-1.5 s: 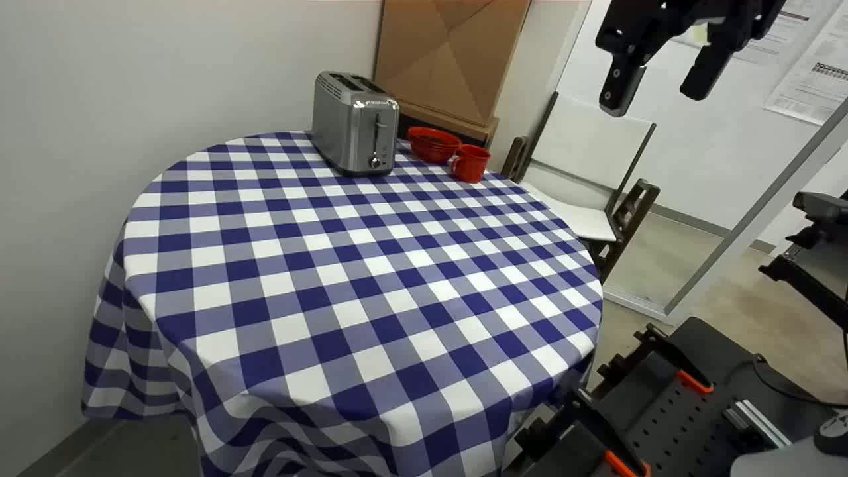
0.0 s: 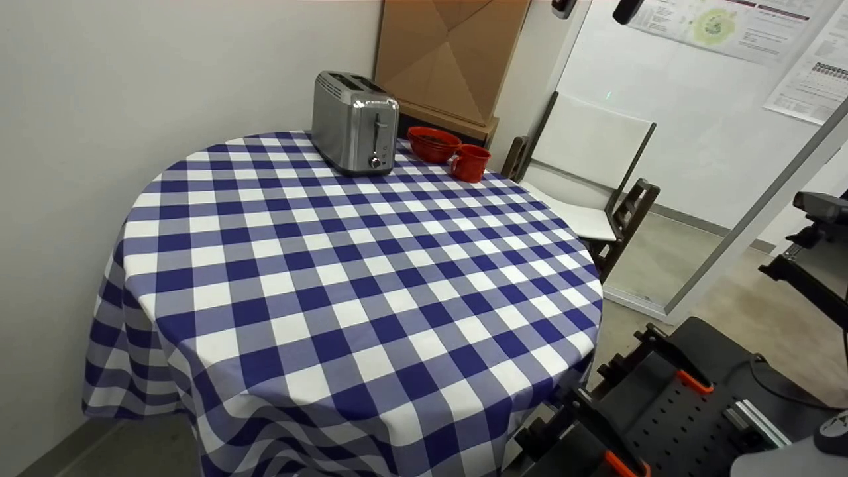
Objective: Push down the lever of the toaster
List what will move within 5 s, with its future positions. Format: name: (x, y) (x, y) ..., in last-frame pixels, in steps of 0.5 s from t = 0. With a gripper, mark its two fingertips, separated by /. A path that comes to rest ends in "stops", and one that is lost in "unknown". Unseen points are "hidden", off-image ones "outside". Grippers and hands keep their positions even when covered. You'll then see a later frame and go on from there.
gripper: (615, 20)/(559, 16) (533, 21)/(484, 21) (464, 17)/(419, 21) (437, 20)/(394, 22) (432, 38)/(390, 42) (432, 39)/(391, 43) (434, 50)/(392, 52) (435, 62)/(398, 62) (419, 87)/(406, 87) (402, 94)/(401, 94) (389, 102)/(388, 102)

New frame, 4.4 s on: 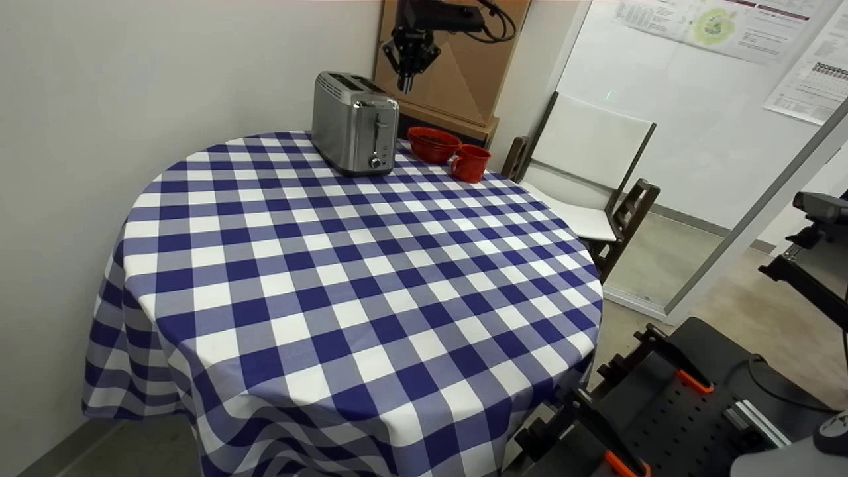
toaster lever: (380, 125) (380, 125) (380, 125) (380, 128) (379, 133) (378, 142) (378, 150) stops
gripper: (404, 91)/(404, 91) (392, 102)/(391, 102) (383, 105)/(382, 106) (381, 120)/(380, 120) (379, 124)/(378, 124) (380, 143)/(380, 143) (380, 148)/(380, 148) (380, 149)/(380, 149) (385, 149)/(378, 152) (402, 124)/(378, 131) (420, 94)/(383, 98)

